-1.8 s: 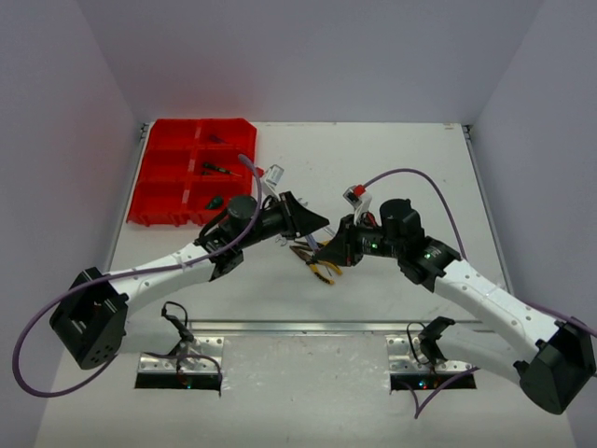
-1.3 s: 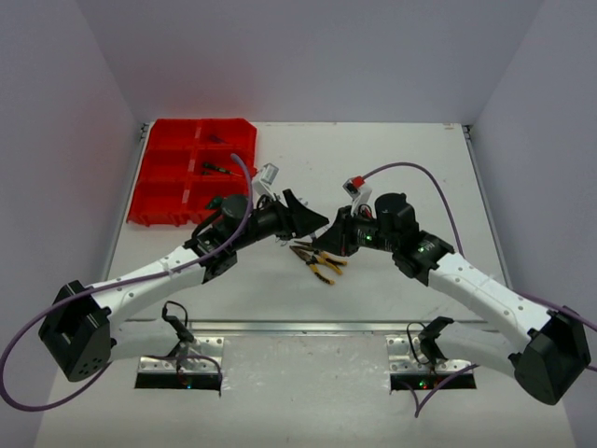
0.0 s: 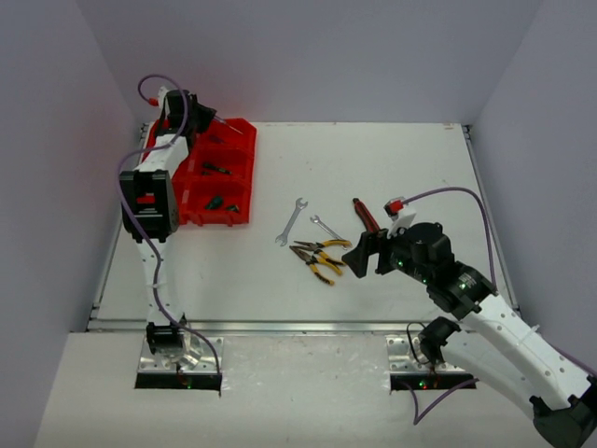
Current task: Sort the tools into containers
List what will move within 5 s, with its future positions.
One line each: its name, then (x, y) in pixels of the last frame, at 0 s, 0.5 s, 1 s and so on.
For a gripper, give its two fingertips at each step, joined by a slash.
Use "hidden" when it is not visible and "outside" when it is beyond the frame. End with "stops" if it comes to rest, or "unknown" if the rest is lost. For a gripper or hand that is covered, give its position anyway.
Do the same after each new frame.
blue-handled screwdriver: (224, 122) (222, 134) (220, 141) (220, 141) (220, 141) (220, 141) (220, 141) (220, 141) hidden (220, 141) (220, 141)
red and black utility knife: (368, 219) hidden hidden hidden (368, 222) (343, 219) (311, 214) (284, 196) (235, 149) (179, 126) (166, 128)
robot's left gripper: (211, 113)/(212, 111) (202, 117)/(214, 98) (165, 121)/(185, 102) (196, 224)/(222, 215) (206, 223)/(233, 221) (249, 226)/(266, 226) (296, 214)/(309, 215) (307, 201)/(309, 201) (237, 139)/(239, 138) (146, 104)/(148, 101) (149, 107)/(156, 100)
robot's right gripper: (343, 256)/(370, 246) (346, 260)/(373, 251) (328, 251)/(352, 241) (354, 225)/(383, 219) (368, 231)/(381, 228) (335, 232)/(344, 229) (309, 236)/(316, 232) (308, 235)/(315, 232) (324, 230)/(352, 221) (339, 257)/(367, 246) (345, 255)/(374, 244)

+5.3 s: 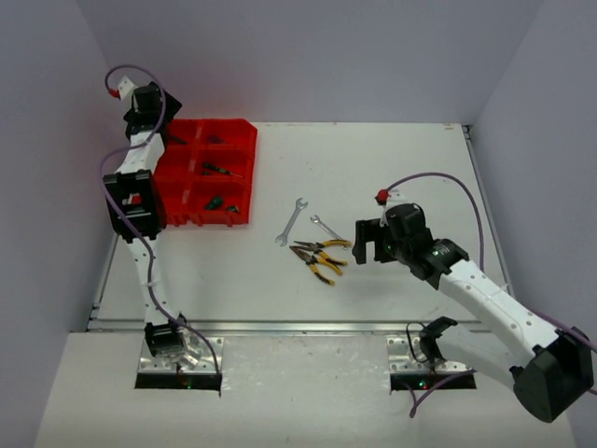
red and black utility knife: hidden (402, 239) (400, 239) (345, 231) (319, 236) (249, 171) (152, 122) (165, 136) (175, 139) stops
robot's left gripper: (152, 120)/(168, 102) (125, 84)/(143, 54) (162, 173)/(184, 153) (242, 204)/(262, 196) (308, 220)/(321, 219) (279, 172)/(281, 171) (133, 114)/(135, 112) (153, 123)/(155, 121) (164, 135)/(178, 114) (124, 98)/(142, 68) (171, 190)/(193, 171)
robot's right gripper: (354, 250)/(385, 245) (383, 233)/(414, 236) (393, 252)/(406, 254) (358, 250)/(369, 248) (313, 249)/(322, 245) (316, 249)/(341, 238) (338, 270)/(364, 260) (337, 281)/(361, 269) (333, 281)/(358, 271) (310, 250)/(338, 240) (316, 228)/(333, 220)

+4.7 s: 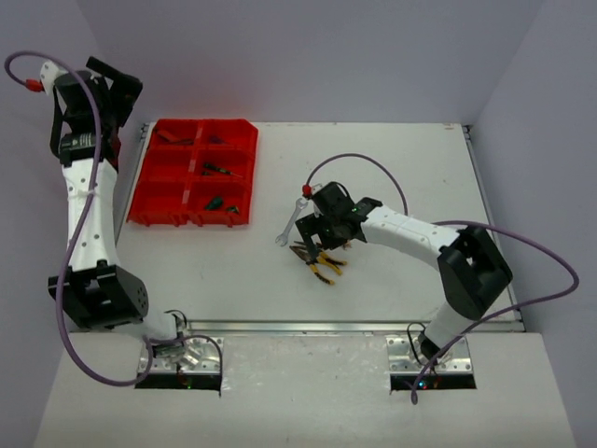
small silver wrench: (330, 231) (329, 232) (328, 233) (326, 238) (327, 239) (328, 238) (335, 234) (342, 229) (342, 230) (339, 225) (318, 226)
robot's left gripper: (118, 112)/(137, 82) (176, 205)/(201, 194) (186, 221)/(214, 213) (188, 220)/(216, 214) (187, 220)/(215, 214) (191, 221)/(218, 216) (191, 221)/(218, 216) (191, 221)/(219, 217) (198, 219)/(224, 216) (237, 224)/(254, 220) (280, 223)/(295, 218)
robot's right gripper: (310, 253)/(337, 240) (321, 219)/(335, 213) (328, 227)/(337, 221) (322, 230)/(332, 224) (315, 241)/(324, 234) (322, 238)/(328, 234) (339, 226)/(345, 224) (339, 227)/(340, 226) (342, 231)/(342, 231) (342, 221)/(342, 221) (316, 221)/(316, 221)

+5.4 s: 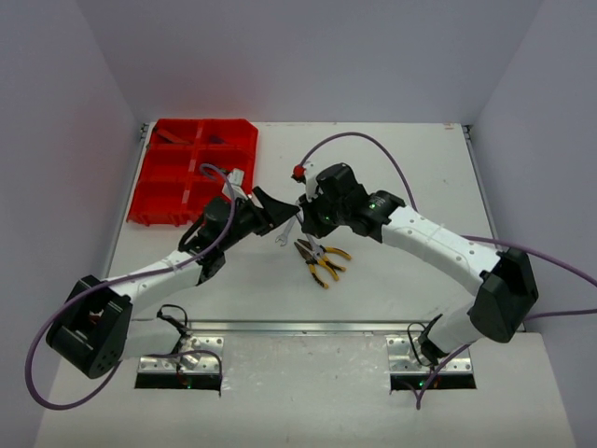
small silver wrench: (309, 232) (296, 220) (248, 178) (154, 154) (161, 162) (168, 171) stops
large silver wrench: (292, 222) (292, 222) (292, 222) (292, 222) (292, 222) (292, 222) (292, 222) (290, 222) (280, 225) (269, 237) (254, 254)
robot's left gripper: (288, 212)/(299, 208) (299, 211)/(299, 211) (236, 150)/(236, 150) (130, 136)/(130, 136) (145, 153)/(152, 145) (127, 139)/(148, 113) (172, 219)/(198, 206) (180, 221)/(208, 213) (197, 222)/(222, 217) (219, 228)/(236, 220) (213, 219)/(235, 206)
robot's right gripper: (304, 227)/(304, 227) (295, 224)/(295, 224) (308, 228)/(337, 213) (335, 256)/(362, 240) (331, 257)/(358, 241) (283, 216)/(314, 212) (286, 214)/(313, 220) (294, 215)/(296, 215) (279, 221)/(281, 221) (271, 215)/(271, 215) (264, 227)/(275, 219)

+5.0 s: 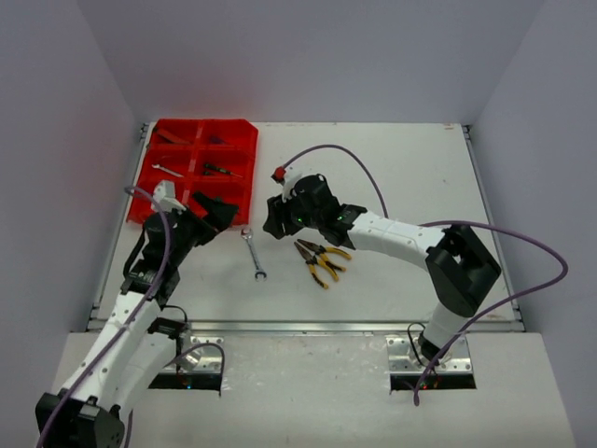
large silver wrench: (254, 254) (254, 254) (254, 254) (255, 254) (275, 262) (277, 255) (271, 254) (262, 251) (233, 224) (168, 165) (156, 154)
robot's left gripper: (213, 219)/(235, 206) (156, 221)/(181, 201) (145, 223)/(173, 203) (145, 223)/(173, 205) (172, 225)/(199, 210) (224, 257)/(242, 243) (246, 252)/(256, 241) (259, 240)/(260, 239) (241, 194)/(241, 194) (146, 153)/(146, 153) (135, 147)/(136, 147)
robot's right gripper: (264, 227)/(275, 220) (242, 244)/(267, 230) (249, 256)/(263, 248) (257, 252)/(257, 252) (277, 260)/(277, 260) (279, 253)/(279, 253) (266, 249)/(267, 249) (261, 252)/(261, 252) (265, 255)/(291, 239) (317, 260)/(343, 246) (325, 274)/(350, 258)

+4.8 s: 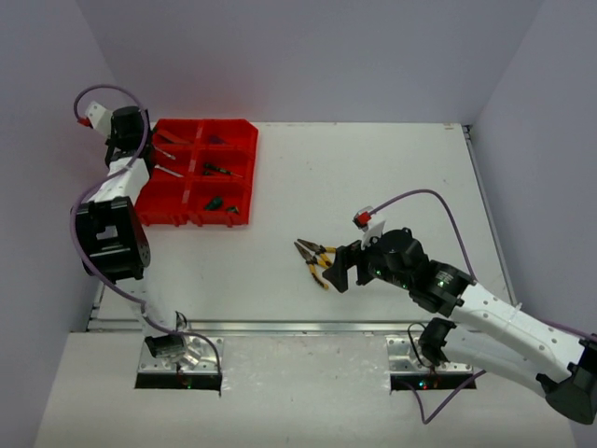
large silver wrench: (156, 149) (156, 161) (157, 168) hidden (160, 170) (160, 170) (160, 170) (160, 170) (160, 170) hidden hidden
yellow-handled pliers: (326, 253) (326, 253) (326, 253) (326, 253) (326, 253) (327, 245) (310, 221) (295, 234) (290, 231) (239, 193) (181, 176)
robot's left gripper: (133, 136)/(133, 136) (147, 153)/(147, 153) (152, 162)/(164, 140) (161, 162)/(180, 142) (188, 215)/(213, 208) (204, 222)/(226, 218) (264, 227)/(276, 224) (288, 207)/(290, 206) (287, 203)/(287, 203) (253, 179)/(254, 179) (131, 149)/(131, 149)
robot's right gripper: (323, 272)/(348, 257) (323, 277)/(348, 262) (313, 273)/(339, 259) (317, 251)/(330, 243) (339, 258)/(347, 252) (344, 251)/(344, 251) (320, 234)/(320, 234) (309, 241)/(309, 241) (302, 242)/(305, 240) (295, 239)/(320, 222) (327, 255)/(352, 238)

